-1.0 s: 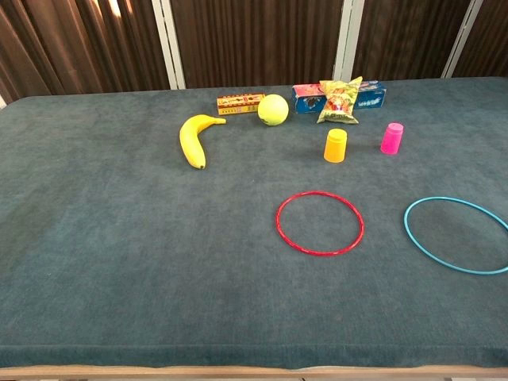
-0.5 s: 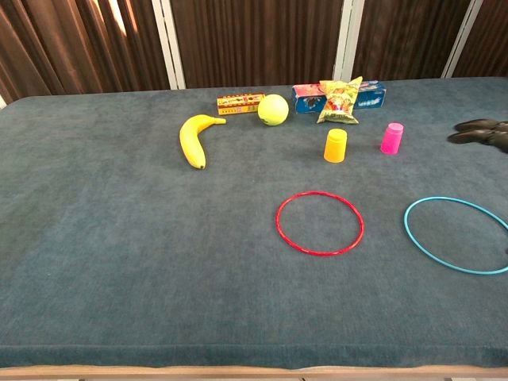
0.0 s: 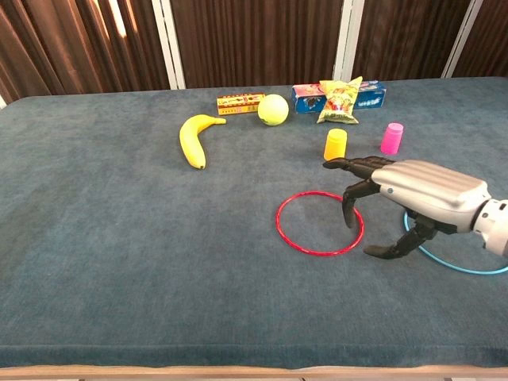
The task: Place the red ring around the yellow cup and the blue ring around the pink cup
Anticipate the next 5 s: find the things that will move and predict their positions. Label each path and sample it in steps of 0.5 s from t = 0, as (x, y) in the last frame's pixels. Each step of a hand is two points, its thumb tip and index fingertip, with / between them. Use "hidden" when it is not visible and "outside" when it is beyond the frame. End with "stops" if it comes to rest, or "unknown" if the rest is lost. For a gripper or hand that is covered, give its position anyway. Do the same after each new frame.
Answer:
red ring: (320, 223) (320, 223) (319, 222) (313, 223) (306, 219) (298, 197) (290, 160) (331, 100) (344, 118) (348, 148) (345, 159)
right hand: (365, 250)/(350, 227) (344, 256)/(337, 245) (338, 252)/(334, 248) (338, 250)/(334, 246) (334, 239)/(330, 235) (327, 211)/(324, 206) (321, 167)/(317, 164) (353, 105)/(351, 101) (361, 123)/(359, 119) (370, 152)/(356, 134) (421, 205)/(392, 169)

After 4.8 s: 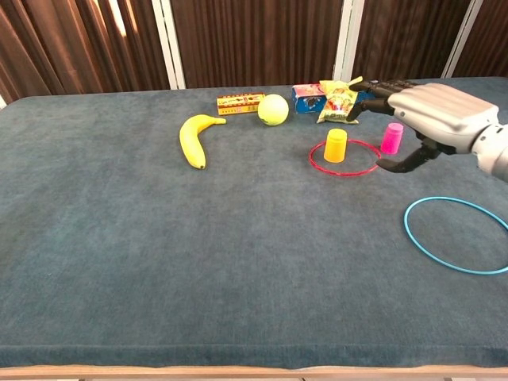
blue ring: (462, 236) (462, 236) (462, 236) (461, 236) (460, 235) (459, 234) (462, 232) (477, 221) (470, 198) (438, 133) (405, 125)
right hand: (376, 162)/(348, 121) (489, 269)/(457, 242) (500, 271)/(485, 254) (506, 272)/(506, 265) (506, 272)/(502, 267) (505, 271)/(499, 268) (504, 275)/(496, 267) (506, 275)/(502, 271) (491, 253)/(488, 247) (451, 179)/(450, 173) (423, 158)/(420, 152)

